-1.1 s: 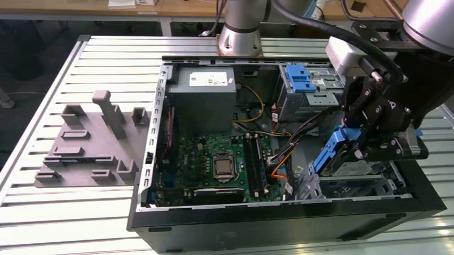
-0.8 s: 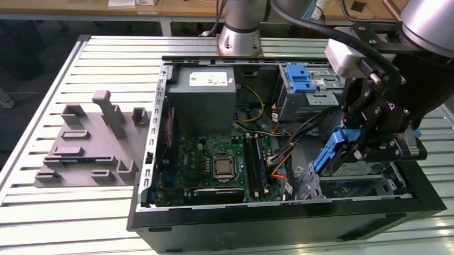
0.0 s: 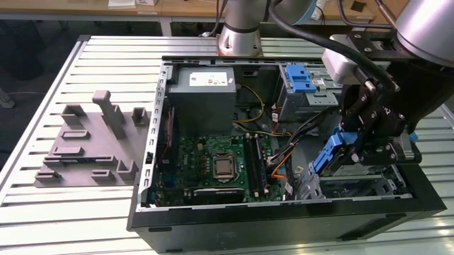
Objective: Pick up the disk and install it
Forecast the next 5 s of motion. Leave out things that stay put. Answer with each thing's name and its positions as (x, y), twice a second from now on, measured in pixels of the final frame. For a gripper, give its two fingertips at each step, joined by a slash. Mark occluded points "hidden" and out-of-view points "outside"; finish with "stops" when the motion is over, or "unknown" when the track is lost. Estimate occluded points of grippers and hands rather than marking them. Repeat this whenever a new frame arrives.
hard disk in blue caddy: (358, 157) (356, 159) (354, 160) (353, 162) (352, 163) (352, 163) (343, 173) (338, 178) stops
gripper: (340, 146)/(346, 161) (339, 147)/(345, 163) (337, 149)/(344, 165) (336, 151)/(342, 166) (336, 151)/(342, 167) (335, 151)/(342, 167) (335, 149)/(343, 169) (335, 150)/(342, 168) (337, 157)/(339, 162) stops

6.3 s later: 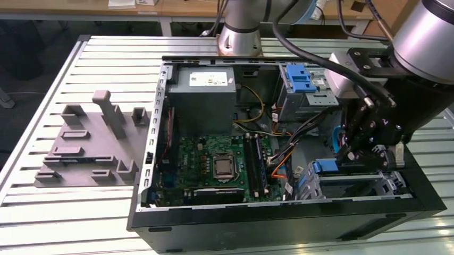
gripper: (343, 159)/(343, 159) (352, 158)/(352, 159) (352, 158)/(352, 159) (353, 157)/(353, 158) (362, 155)/(362, 156) (367, 153)/(368, 153) (366, 147)/(366, 147) (364, 140)/(364, 141) (362, 135)/(362, 135) (366, 135)/(366, 135) (367, 135)/(367, 135)

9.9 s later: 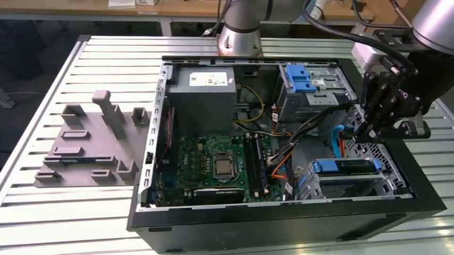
gripper: (363, 136)/(364, 139) (363, 137)/(365, 140) (365, 142)/(366, 145) (363, 143)/(364, 147) (362, 146)/(364, 149) (363, 150)/(365, 153) (360, 151)/(362, 155) (361, 155)/(362, 159) stops

